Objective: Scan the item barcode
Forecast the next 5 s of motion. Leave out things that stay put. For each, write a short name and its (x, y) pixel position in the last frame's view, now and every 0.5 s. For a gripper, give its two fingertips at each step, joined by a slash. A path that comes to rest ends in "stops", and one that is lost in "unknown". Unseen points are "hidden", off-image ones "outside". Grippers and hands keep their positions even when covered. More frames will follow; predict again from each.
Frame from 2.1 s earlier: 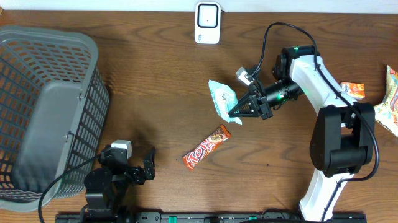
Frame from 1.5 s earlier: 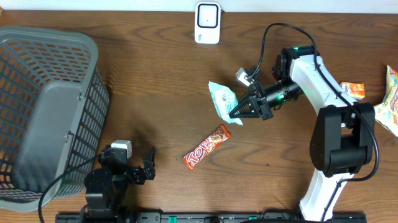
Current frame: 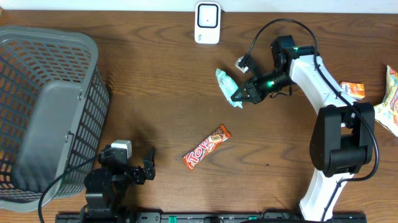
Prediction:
light teal snack packet: (228, 88) (222, 87) (218, 50) (215, 20) hidden (302, 48) (331, 63) (354, 72) stops
robot's right gripper: (233, 98)/(233, 98) (227, 96)/(227, 96) (227, 65)/(227, 65) (225, 29)/(225, 29) (225, 23)/(225, 23) (262, 50)/(262, 50) (338, 59)/(338, 59) (351, 72)/(379, 84) (349, 16)/(378, 34) (314, 7)/(348, 24) (250, 44)/(286, 51)

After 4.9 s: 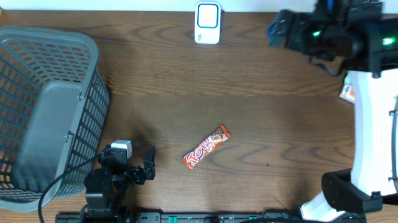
red Top candy bar: (207, 147) (207, 147) (207, 147) (207, 147) (208, 146) (219, 137) (235, 127) (235, 127) (239, 126) (229, 130) (210, 132)
robot's right gripper: (266, 33)/(302, 43) (211, 106)/(239, 105) (189, 126)/(211, 133) (189, 138)/(207, 145) (197, 146)/(210, 150) (223, 130)/(232, 129) (220, 111)/(241, 104) (226, 129)/(243, 126) (245, 125)/(245, 125) (217, 134)/(217, 134) (200, 128)/(200, 128)

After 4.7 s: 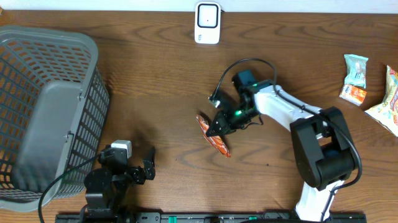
red Top candy bar: (213, 135) (207, 129) (205, 128) (207, 129) (210, 127) (209, 122) (212, 106) (227, 80) (227, 36) (213, 17) (215, 19)
robot's right gripper: (207, 134)/(207, 134) (199, 126)/(199, 126) (199, 125)/(199, 125) (201, 123)/(201, 123) (204, 120)/(204, 120) (203, 116)/(203, 116) (208, 99)/(208, 99) (226, 75)/(226, 75) (230, 24)/(230, 24) (215, 3)/(215, 3) (222, 4)/(222, 4)

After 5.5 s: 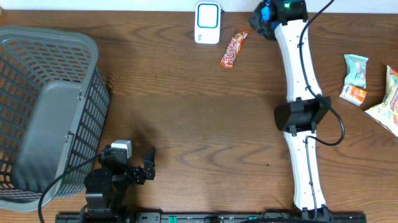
red Top candy bar: (234, 49) (232, 48) (255, 53) (294, 63) (334, 72) (341, 74) stops
robot's right gripper: (257, 24)/(266, 31) (220, 40)/(238, 50) (244, 62)/(244, 62) (325, 70)/(325, 70) (349, 70)/(367, 79) (385, 13)/outside outside outside (349, 169)/outside (304, 126)/(349, 117) (294, 123)/(328, 119)

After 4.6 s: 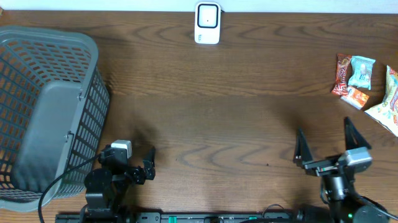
robot's left gripper: (123, 145)/(153, 149) (123, 145)/(153, 149) (123, 145)/(153, 149) (123, 145)/(153, 149) (121, 135)/(151, 140) (107, 126)/(139, 127) stops
robot's right gripper: (300, 126)/(342, 117) (293, 122)/(327, 121) (294, 125)/(324, 127) (294, 125)/(325, 127) (294, 125)/(325, 127) (294, 125)/(325, 127) (294, 125)/(325, 127) (294, 125)/(325, 127) (294, 125)/(325, 127) (294, 125)/(328, 127) (294, 126)/(329, 126)

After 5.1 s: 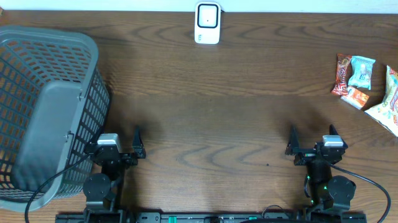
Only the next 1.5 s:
robot's right gripper: (294, 126)/(329, 126) (285, 128)/(319, 124) (281, 129)/(315, 124) (281, 129)/(315, 124)

